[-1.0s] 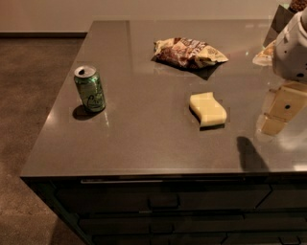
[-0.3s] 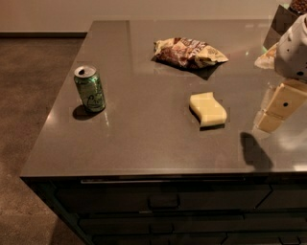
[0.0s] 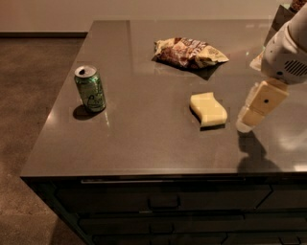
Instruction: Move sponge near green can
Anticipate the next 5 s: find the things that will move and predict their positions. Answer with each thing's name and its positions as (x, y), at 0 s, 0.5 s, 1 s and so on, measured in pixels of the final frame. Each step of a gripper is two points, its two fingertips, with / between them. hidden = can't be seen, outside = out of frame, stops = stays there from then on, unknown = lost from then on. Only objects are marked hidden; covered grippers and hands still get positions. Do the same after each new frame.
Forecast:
yellow sponge: (208, 110) (208, 110) (208, 110) (208, 106) (208, 103) (187, 97) (160, 88) (147, 93) (133, 99) stops
robot gripper: (242, 129)/(252, 66) (218, 127)/(238, 74) (202, 131)/(221, 83) (203, 126)/(218, 89) (203, 121)/(216, 95) (187, 111)/(195, 95) (163, 101)/(169, 87) (150, 106)/(155, 91) (137, 111)/(141, 96) (136, 113)/(140, 93) (134, 118)/(140, 85)

